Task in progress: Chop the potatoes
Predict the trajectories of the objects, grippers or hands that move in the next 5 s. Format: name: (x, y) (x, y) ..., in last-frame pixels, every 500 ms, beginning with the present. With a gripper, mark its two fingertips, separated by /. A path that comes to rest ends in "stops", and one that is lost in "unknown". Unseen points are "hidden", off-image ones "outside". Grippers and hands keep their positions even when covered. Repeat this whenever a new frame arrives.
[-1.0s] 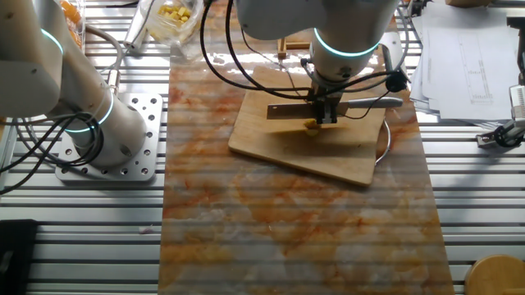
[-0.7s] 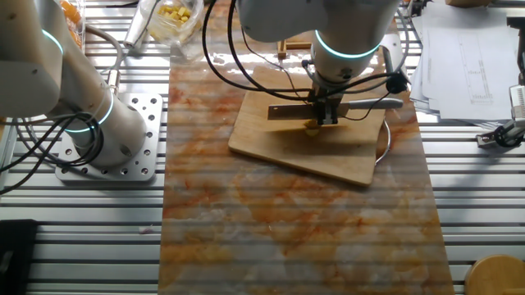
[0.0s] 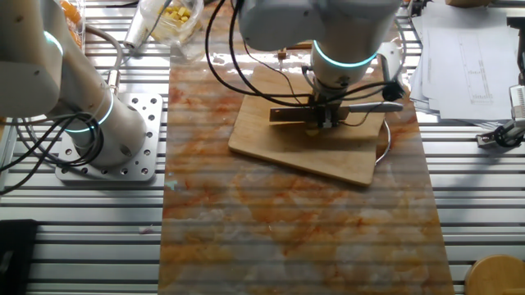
steel kitchen knife: (331, 111) (331, 108) (331, 96) (335, 96) (334, 98) (332, 98) (334, 78) (337, 43) (340, 27) (339, 25) (337, 22)
gripper: (320, 120)/(320, 120) (320, 116)/(320, 116) (318, 104)/(318, 104) (320, 103)/(320, 104) (321, 103)/(321, 103) (320, 101)/(319, 102) (323, 79)/(323, 79) (322, 52)/(322, 52) (324, 41)/(324, 41) stops

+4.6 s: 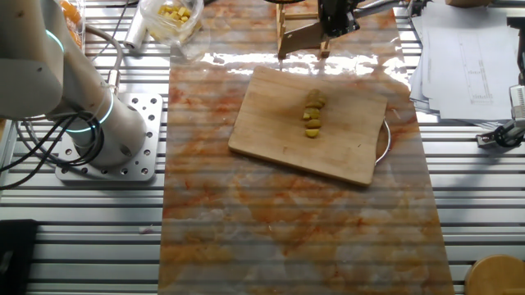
steel kitchen knife: (339, 25) (337, 21) (335, 18) (335, 12) (336, 5) (336, 3) (336, 3) (335, 5) (338, 14) (342, 23) (343, 29)
wooden peg rack: (302, 29) (302, 29) (302, 29) (302, 29) (305, 31) (317, 40) (321, 45) stops
gripper: (324, 40)/(324, 40) (323, 39)/(323, 39) (321, 35)/(321, 35) (320, 20)/(320, 20) (320, 18)/(320, 19) (320, 18)/(320, 18) (320, 18)/(320, 18) (320, 20)/(320, 20) (323, 31)/(323, 31) (326, 36)/(326, 36) (327, 41)/(328, 42)

